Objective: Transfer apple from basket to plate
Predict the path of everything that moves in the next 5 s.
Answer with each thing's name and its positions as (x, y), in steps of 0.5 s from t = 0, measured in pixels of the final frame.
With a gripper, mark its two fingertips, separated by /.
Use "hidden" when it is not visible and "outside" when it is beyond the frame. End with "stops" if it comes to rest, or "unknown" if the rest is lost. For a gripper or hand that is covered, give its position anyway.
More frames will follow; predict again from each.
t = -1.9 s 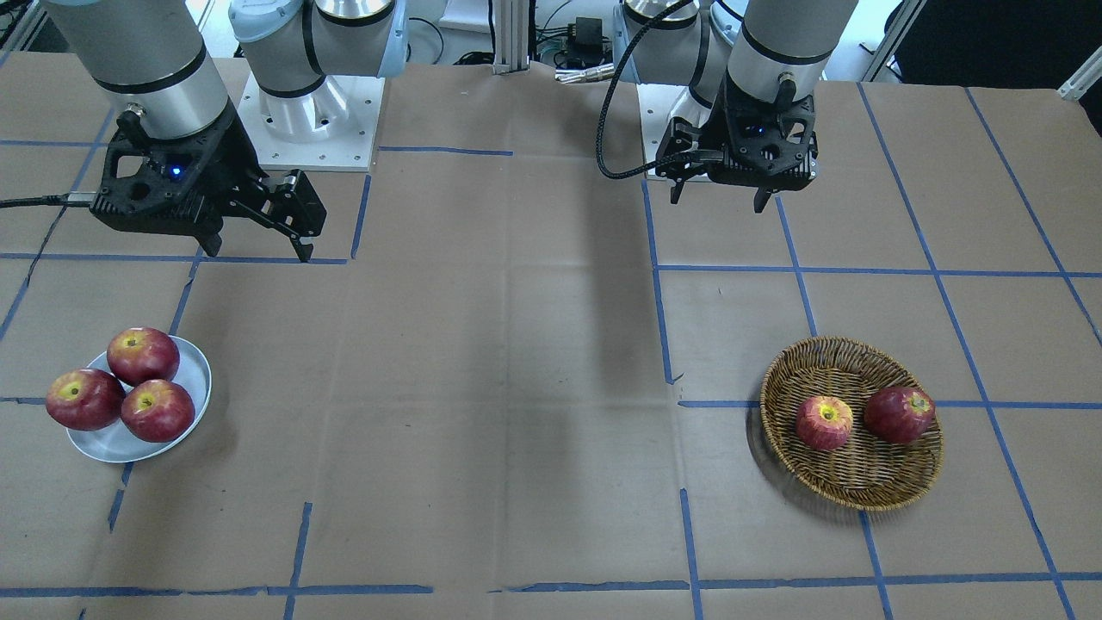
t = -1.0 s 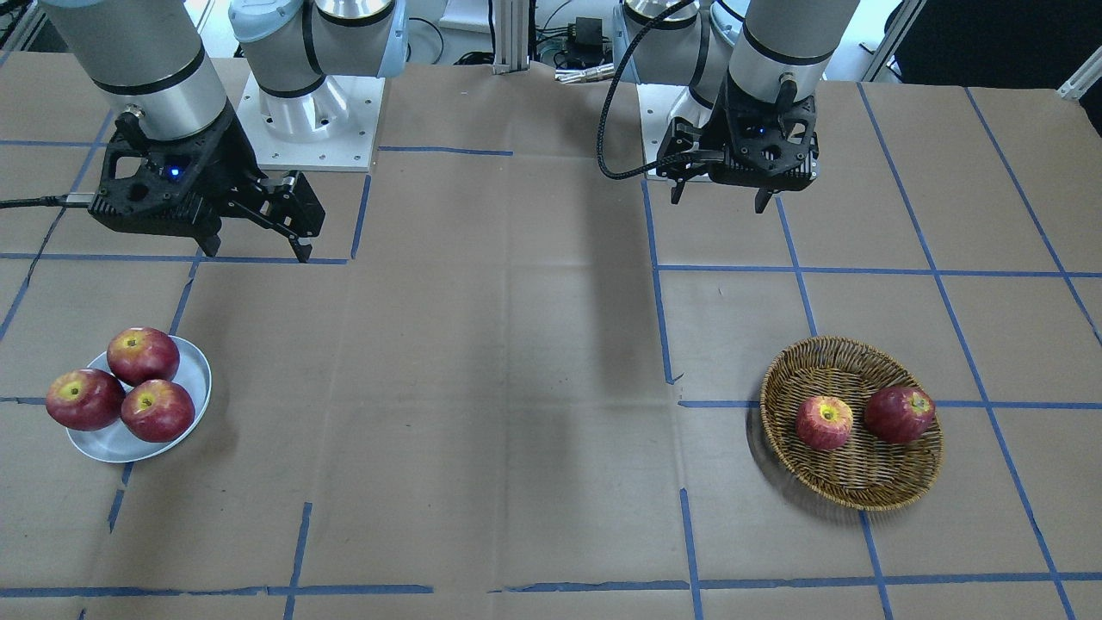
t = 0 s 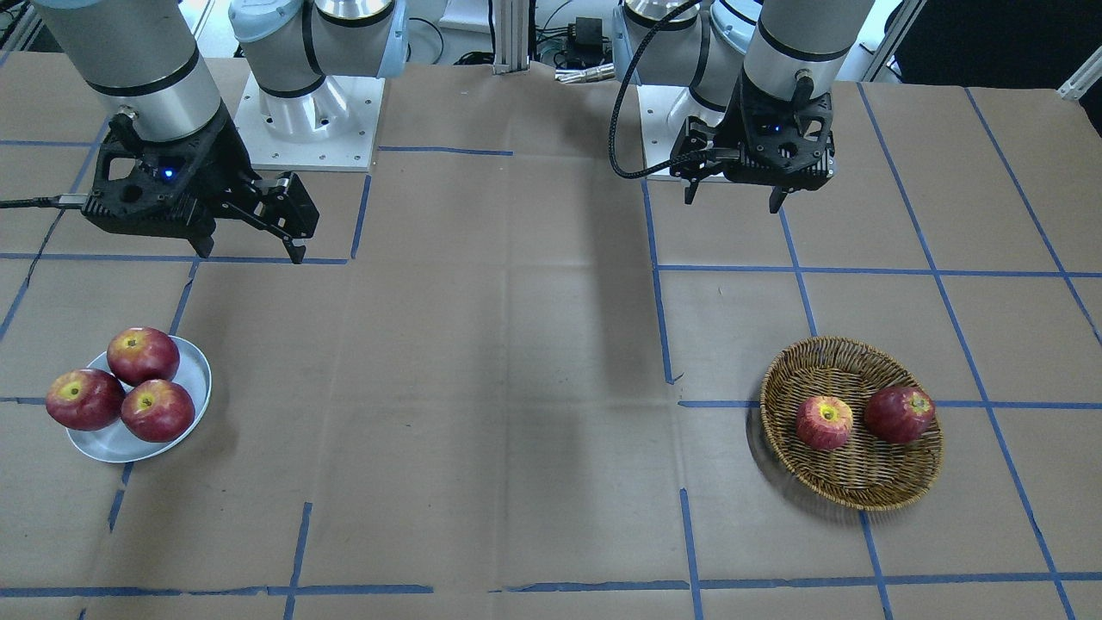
red-yellow apple: (825, 422) (825, 422) (825, 422) (825, 422) (825, 422) (825, 422) (825, 422) hidden hidden hidden (526, 390)
robot's left gripper: (768, 209)/(692, 200) (796, 268)/(720, 255) (846, 389)/(774, 374) (856, 432)/(789, 416) (854, 435)/(791, 420) (842, 431)/(785, 418) (833, 432)/(796, 424) (821, 418)/(780, 413) (676, 389)/(635, 388) (571, 394)/(533, 393) (544, 395)/(506, 395)

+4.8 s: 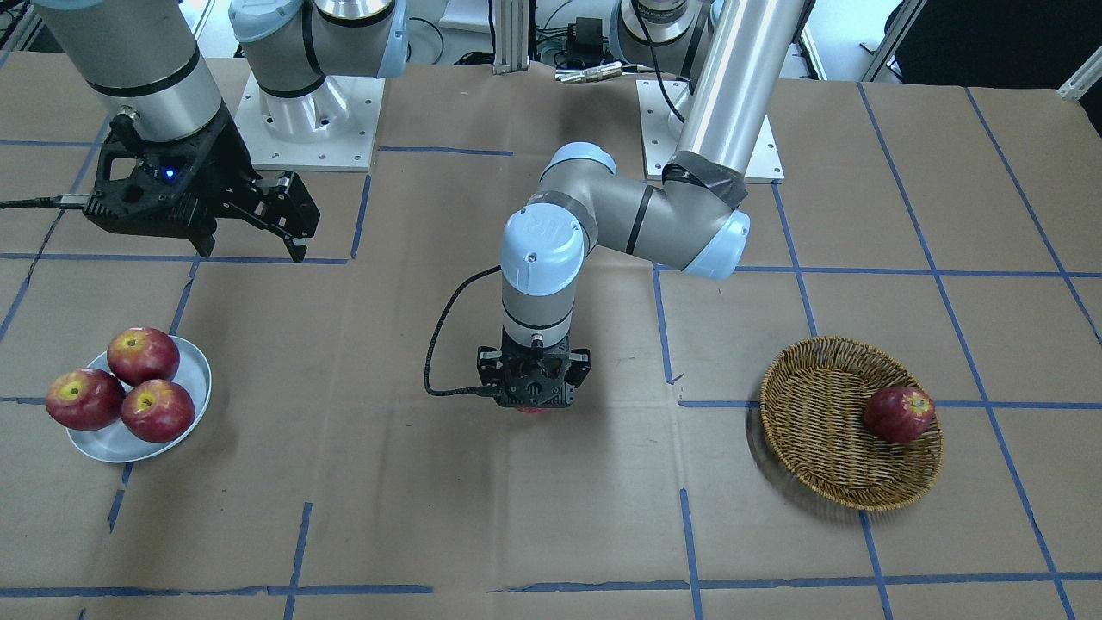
red-yellow apple: (532, 387) (515, 394) (504, 398) stops
robot's left gripper: (551, 394)/(514, 393) (532, 399)/(495, 398) (528, 401)/(490, 399) (524, 405)/(484, 403) (529, 403)/(482, 401) (544, 394)/(480, 391) (647, 332)/(573, 327) (745, 216)/(664, 210) (782, 188)/(704, 184) (793, 196)/(715, 191) (793, 210)/(715, 205)
robot's right gripper: (298, 256)/(214, 250) (298, 256)/(213, 250) (298, 256)/(214, 250) (298, 256)/(213, 250) (298, 256)/(214, 250) (298, 256)/(214, 250) (301, 255)/(217, 250) (343, 258)/(261, 253) (473, 326)/(396, 319) (537, 391)/(469, 385) (532, 408)/(470, 403)

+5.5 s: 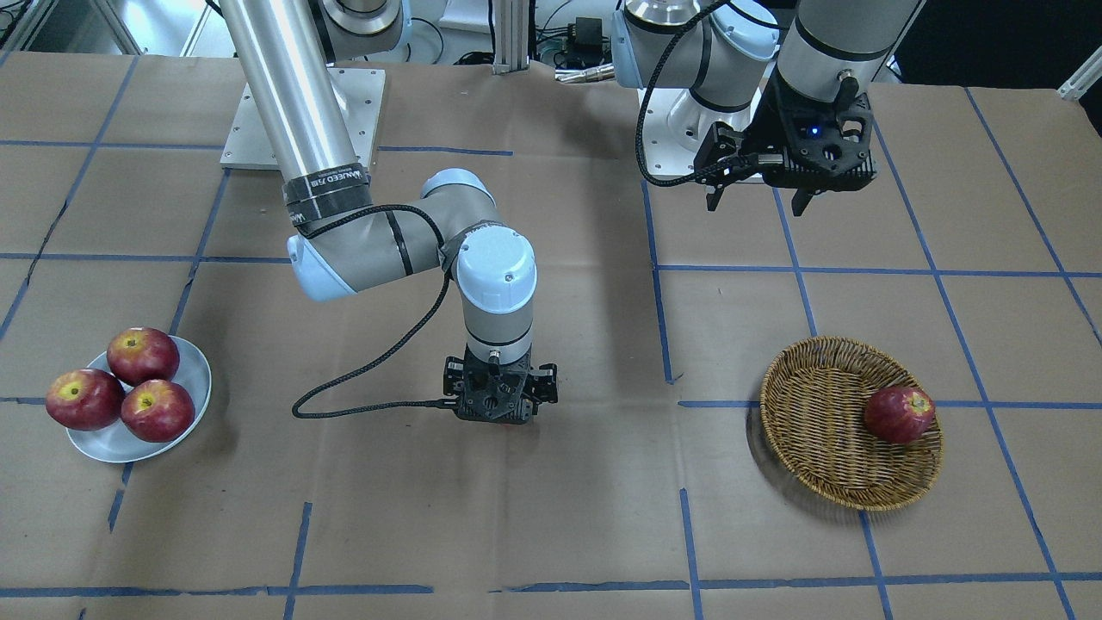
red-yellow apple: hidden (496, 410) (389, 400) (219, 383) (113, 371) (91, 365) (95, 370) (102, 369) (110, 367) stops
robot's right gripper: (531, 407)/(471, 402) (519, 414)/(481, 411) (490, 425)/(451, 420) (295, 403)/(250, 399) (128, 371)/(83, 372) (131, 370)/(90, 372) (133, 380)/(93, 382) (135, 381)/(75, 383) (129, 370)/(46, 374) (184, 335)/(95, 334) (288, 282)/(201, 275)

